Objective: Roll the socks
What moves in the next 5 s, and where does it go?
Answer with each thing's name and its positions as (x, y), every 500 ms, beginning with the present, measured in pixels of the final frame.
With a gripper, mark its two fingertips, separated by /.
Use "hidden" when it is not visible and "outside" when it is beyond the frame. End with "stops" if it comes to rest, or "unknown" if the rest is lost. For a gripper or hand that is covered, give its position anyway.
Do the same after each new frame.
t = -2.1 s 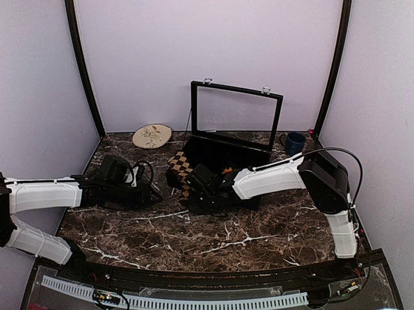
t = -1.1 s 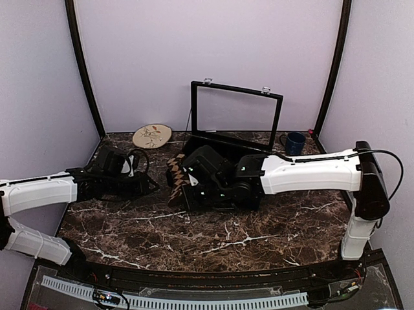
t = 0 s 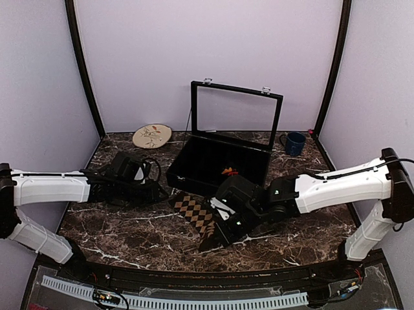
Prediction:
brown argyle sock: (198, 218) (193, 213) stops
robot's left gripper: (159, 200)/(168, 196) (164, 203)/(172, 200) (164, 204)/(173, 201) (163, 203)/(172, 200) (162, 199)/(170, 197) (162, 200)/(170, 199) (167, 200)/(173, 198) (171, 202)/(177, 201) (180, 190)/(186, 189) (180, 199)/(186, 199) (174, 203)/(179, 203)
robot's right gripper: (213, 240)/(214, 240) (205, 225)/(205, 225) (194, 207)/(194, 207) (187, 199)/(187, 199) (183, 201)/(183, 201) (183, 198)/(184, 198) (181, 197)/(188, 196) (182, 195)/(194, 192) (195, 206)/(209, 205) (203, 217)/(217, 218) (200, 215)/(213, 218)

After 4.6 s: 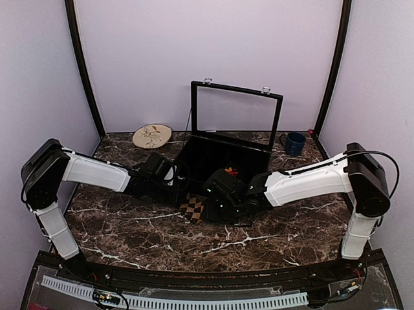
brown argyle sock: (195, 210) (191, 211) (186, 213) (180, 217) (178, 220) (171, 220) stops
robot's left gripper: (180, 199)/(185, 200) (171, 205)/(177, 205) (166, 209)/(171, 209) (161, 218)/(166, 216) (154, 222)/(161, 219) (148, 215)/(155, 212) (157, 213)/(162, 211) (157, 222)/(158, 222) stops
robot's right gripper: (202, 215)/(215, 218) (201, 216)/(214, 219) (199, 216)/(212, 219) (191, 214)/(202, 218) (197, 219)/(199, 220) (185, 211)/(190, 210) (183, 212)/(189, 209) (185, 212)/(196, 208) (189, 217)/(205, 216) (179, 225)/(194, 227) (176, 223)/(188, 227)

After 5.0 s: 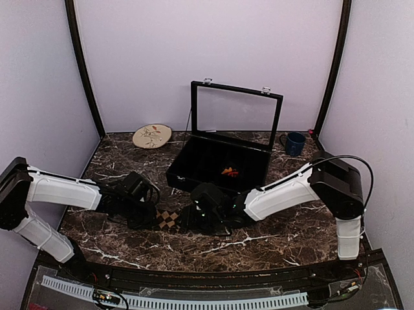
robot's left gripper: (156, 224)/(158, 223) (155, 225)/(156, 224) (152, 226)/(154, 225) (149, 222)/(155, 219) (154, 215)/(161, 212) (164, 213)/(169, 209) (156, 209)/(162, 204) (159, 204)/(165, 198) (159, 203)/(164, 197) (160, 207)/(164, 202) (165, 212)/(166, 210)
robot's right gripper: (176, 223)/(188, 227) (181, 228)/(186, 231) (182, 231)/(182, 231) (179, 210)/(179, 210) (196, 214)/(197, 214) (195, 211)/(196, 211) (196, 215)/(196, 215) (184, 220)/(184, 219) (174, 223)/(174, 222) stops

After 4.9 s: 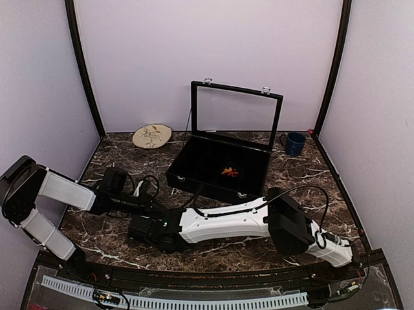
robot's left gripper: (164, 213)/(166, 210) (165, 211)/(165, 210) (165, 211)/(165, 211) (165, 211)/(165, 211) (163, 211)/(163, 211) (160, 213)/(161, 213) stops
robot's right gripper: (172, 223)/(172, 223) (175, 226)/(175, 226) (180, 221)/(184, 215) (181, 220)/(191, 211) (178, 214)/(190, 209) (174, 213)/(186, 212) (172, 216)/(183, 217) (167, 219)/(177, 220) (166, 220)/(175, 223) (165, 218)/(174, 223) (168, 220)/(173, 223)

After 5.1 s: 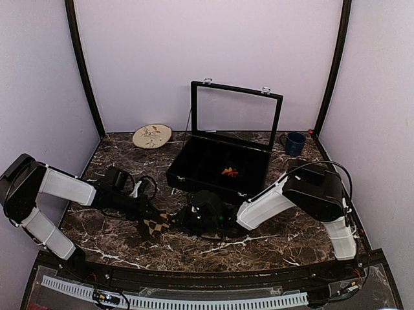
brown argyle sock: (155, 225) (153, 223) (151, 220) (153, 222) (157, 223) (154, 225) (153, 228) (153, 229) (152, 231) (151, 232) (149, 235)
robot's left gripper: (158, 213)/(158, 213) (157, 211)/(159, 210) (156, 204)/(159, 201) (153, 202)/(157, 198) (155, 205)/(159, 201) (157, 213)/(162, 208) (156, 216)/(162, 211) (154, 219)/(161, 214) (155, 220)/(162, 214) (153, 224)/(161, 219) (152, 225)/(159, 221)
robot's right gripper: (169, 221)/(172, 224) (168, 220)/(169, 220) (163, 210)/(164, 210) (172, 220)/(173, 219) (173, 223)/(173, 222) (171, 225)/(171, 224) (168, 227)/(169, 227) (169, 228)/(169, 227) (167, 228)/(167, 227) (166, 228)/(166, 227) (163, 231)/(163, 230)

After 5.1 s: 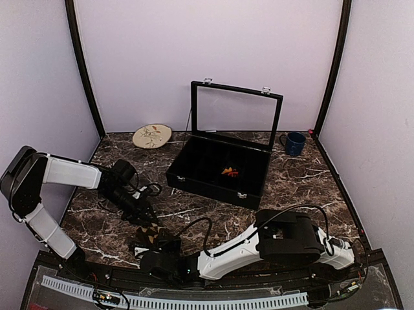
brown argyle sock: (149, 235) (148, 235) (150, 229) (155, 223) (155, 221) (153, 223) (151, 223) (151, 223) (150, 222) (150, 222) (148, 217)
robot's left gripper: (153, 224)/(158, 222) (156, 224)/(157, 224) (156, 214)/(156, 214) (159, 211)/(159, 211) (160, 210)/(161, 210) (155, 212)/(156, 212) (154, 213)/(155, 212) (154, 212)/(155, 212) (154, 212)/(155, 212) (154, 212)/(156, 211) (150, 206)/(156, 202)
robot's right gripper: (162, 232)/(162, 231) (160, 233)/(161, 232) (162, 238)/(166, 227) (168, 234)/(178, 221) (169, 206)/(184, 200) (165, 209)/(179, 209) (161, 215)/(174, 218) (159, 215)/(171, 219) (159, 217)/(165, 219) (161, 217)/(162, 218) (157, 213)/(159, 213)

